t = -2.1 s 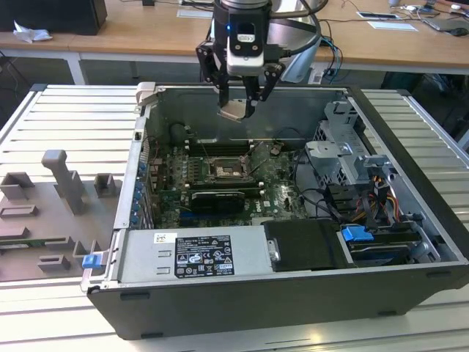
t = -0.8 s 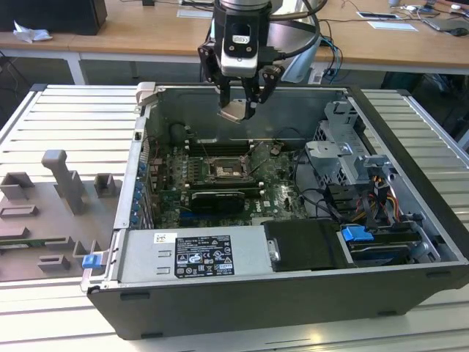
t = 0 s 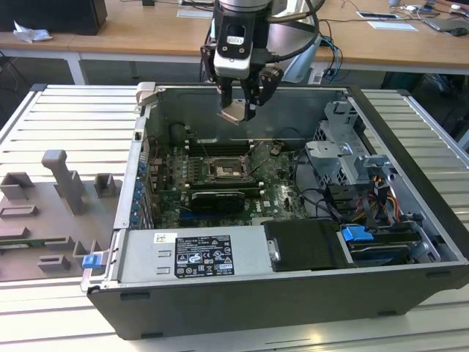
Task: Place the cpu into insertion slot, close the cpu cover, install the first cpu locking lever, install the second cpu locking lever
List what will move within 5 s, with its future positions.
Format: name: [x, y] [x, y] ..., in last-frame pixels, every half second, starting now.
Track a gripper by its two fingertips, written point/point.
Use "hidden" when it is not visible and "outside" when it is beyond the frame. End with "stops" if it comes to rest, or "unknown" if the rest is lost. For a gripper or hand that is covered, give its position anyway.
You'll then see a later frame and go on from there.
silver CPU chip: [235, 112] [235, 113] [235, 113] [235, 114] [235, 114] [235, 116] [235, 117] [236, 118] stops
gripper: [248, 119]/[228, 109] [248, 120]/[229, 109] [248, 121]/[230, 109] [248, 121]/[230, 109] [248, 122]/[230, 110] [247, 124]/[230, 112] [247, 125]/[231, 112] [247, 126]/[232, 113] stops

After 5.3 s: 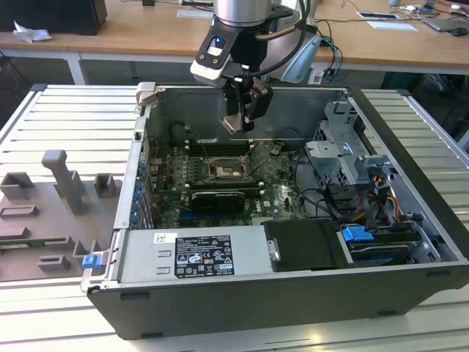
silver CPU chip: [236, 122] [236, 124] [236, 126] [236, 128] [237, 130] [237, 131] [237, 136] [236, 140] [234, 144] [233, 148] [232, 151]
gripper: [246, 132]/[233, 118] [245, 135]/[234, 120] [245, 135]/[235, 121] [245, 137]/[236, 122] [244, 138]/[237, 123] [243, 141]/[238, 126] [241, 147]/[238, 131] [238, 151]/[236, 136] [236, 154]/[234, 139] [236, 157]/[233, 142] [235, 162]/[233, 147]

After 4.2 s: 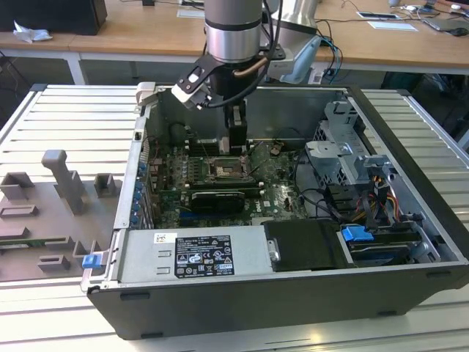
silver CPU chip: [233, 145] [232, 149] [232, 153] [231, 157] [230, 159] [230, 162] [229, 164] [229, 165] stops
gripper: [236, 155]/[234, 140] [235, 159]/[233, 143] [235, 164]/[232, 148] [234, 167]/[232, 152] [233, 171]/[231, 156] [232, 172]/[230, 157] [231, 174]/[229, 159] stops

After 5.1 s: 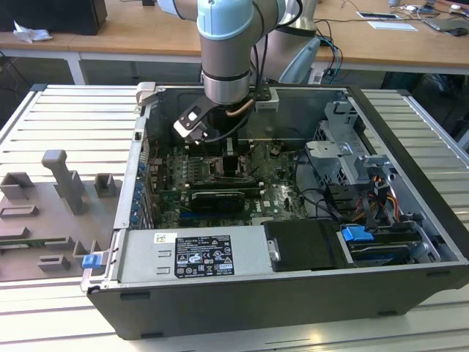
gripper: [230, 176]/[229, 162] [230, 177]/[229, 162] [231, 177]/[229, 162] [231, 177]/[229, 162] [231, 178]/[229, 161] [231, 177]/[229, 160] [231, 174]/[229, 157] [231, 172]/[230, 158] [231, 167]/[230, 162] [230, 164]/[230, 163] [230, 162]/[230, 162]

